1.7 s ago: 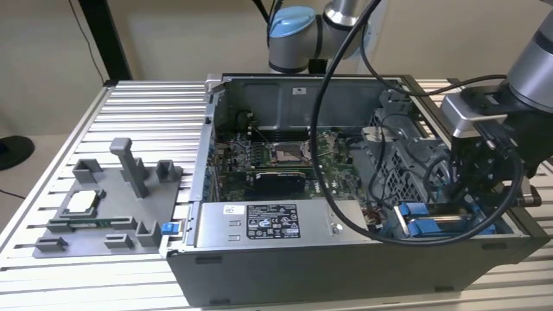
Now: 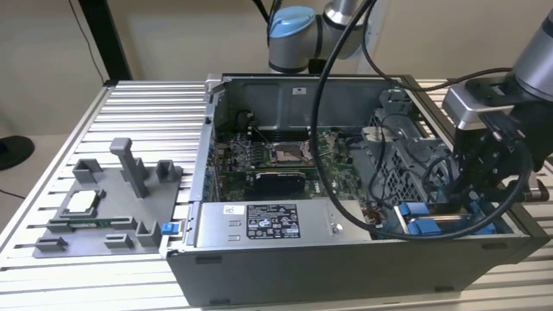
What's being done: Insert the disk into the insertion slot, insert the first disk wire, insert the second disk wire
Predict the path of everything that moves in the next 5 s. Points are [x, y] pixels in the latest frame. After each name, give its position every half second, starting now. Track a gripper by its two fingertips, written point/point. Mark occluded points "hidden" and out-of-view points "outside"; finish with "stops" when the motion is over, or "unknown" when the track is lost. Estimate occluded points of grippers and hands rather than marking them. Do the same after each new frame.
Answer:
gripper: [459, 196]/[459, 196] [464, 190]/[464, 190] [467, 185]/[467, 185] [468, 180]/[468, 180] [459, 149]/[496, 201] [463, 147]/[501, 197] [468, 147]/[506, 196] [469, 150]/[510, 199] stops

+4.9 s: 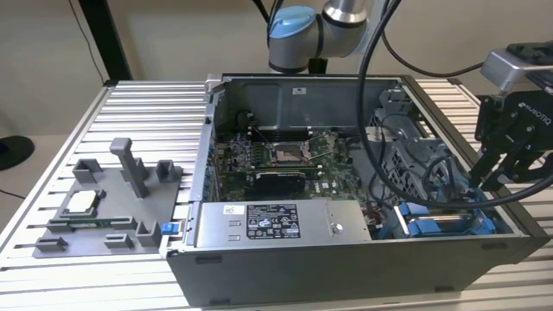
blue disk data cable: [462, 187] [462, 187] [462, 187] [462, 187] [462, 187] [462, 186] [462, 186] [462, 186] [461, 185] [457, 183] [451, 182]
gripper: [469, 153]/[510, 201] [468, 152]/[509, 201] [466, 153]/[507, 201] [465, 153]/[506, 201] [465, 153]/[505, 201] [465, 153]/[505, 201] [477, 181]/[477, 181] [477, 181]/[477, 181] [475, 179]/[475, 179] [472, 178]/[472, 178] [465, 178]/[465, 178]

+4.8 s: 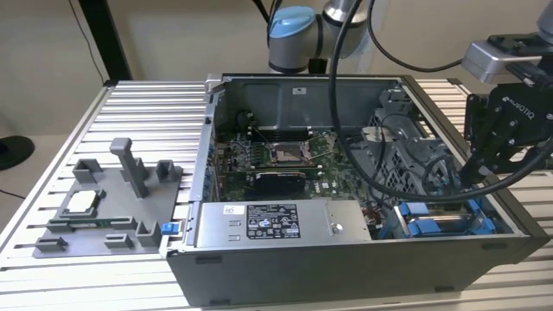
blue disk data cable: [455, 182] [446, 181] [441, 182] [441, 185] [442, 188] stops
gripper: [468, 178]/[468, 178] [457, 179]/[457, 179] [444, 177]/[444, 177] [443, 174]/[443, 174] [451, 185]/[451, 185] [451, 191]/[451, 191] [451, 191]/[451, 191] [451, 191]/[451, 191] [452, 188]/[452, 188] [456, 181]/[456, 181] [459, 176]/[459, 176]

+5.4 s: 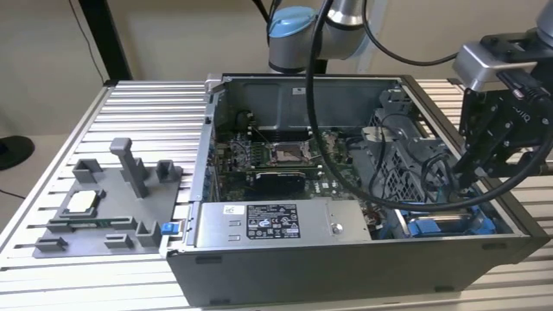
gripper: [463, 174]/[463, 174] [455, 147]/[486, 194] [459, 144]/[496, 197] [458, 145]/[498, 199] [458, 147]/[499, 201] [457, 149]/[499, 202] [456, 150]/[498, 204] [455, 151]/[497, 204] [455, 151]/[497, 204] [455, 151]/[497, 204] [469, 182]/[469, 182]

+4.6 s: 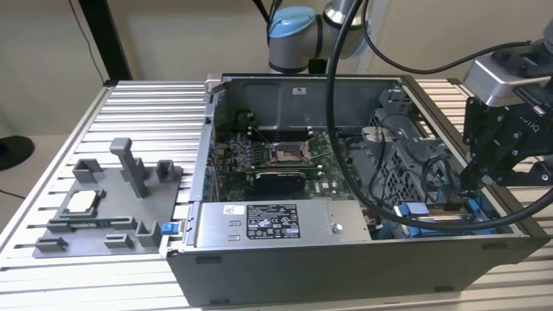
gripper: [455, 151]/[497, 204] [469, 182]/[469, 182] [469, 182]/[469, 182] [469, 182]/[469, 182] [467, 182]/[467, 182] [460, 183]/[460, 183] [451, 185]/[451, 185] [449, 185]/[449, 185] [461, 184]/[461, 184] [456, 153]/[498, 207] [460, 153]/[503, 207]

